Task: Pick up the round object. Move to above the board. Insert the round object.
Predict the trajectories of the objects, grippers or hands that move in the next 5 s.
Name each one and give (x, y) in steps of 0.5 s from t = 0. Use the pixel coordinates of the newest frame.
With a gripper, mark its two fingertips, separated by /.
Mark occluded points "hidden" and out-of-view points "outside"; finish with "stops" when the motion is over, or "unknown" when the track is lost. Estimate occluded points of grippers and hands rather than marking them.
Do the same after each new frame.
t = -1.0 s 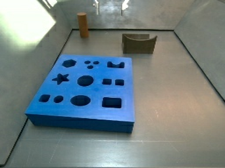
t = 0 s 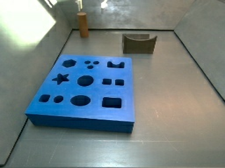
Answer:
brown cylinder: (83, 25) (83, 25) (83, 25) (83, 25) (82, 25) (79, 25) (79, 25) (83, 21) (86, 13) (89, 6) (90, 2)
gripper: (101, 13)/(82, 11) (91, 16)/(73, 14) (89, 19)/(71, 17) (88, 24)/(70, 22) (85, 22)/(75, 21) (84, 22)/(76, 22) (84, 22)/(76, 21) (88, 17)/(79, 17) (91, 10)/(83, 10) outside outside

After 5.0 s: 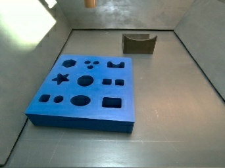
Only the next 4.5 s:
brown cylinder: (90, 2) hidden (90, 1) (92, 4) (99, 18) (104, 26) (88, 45) (86, 64) (81, 64) (79, 64)
gripper: outside outside outside outside (109, 8)/(93, 7) (114, 22)/(96, 20) (98, 42)/(81, 41) (96, 59)/(80, 58) (90, 60)/(75, 59) (88, 60)/(73, 59)

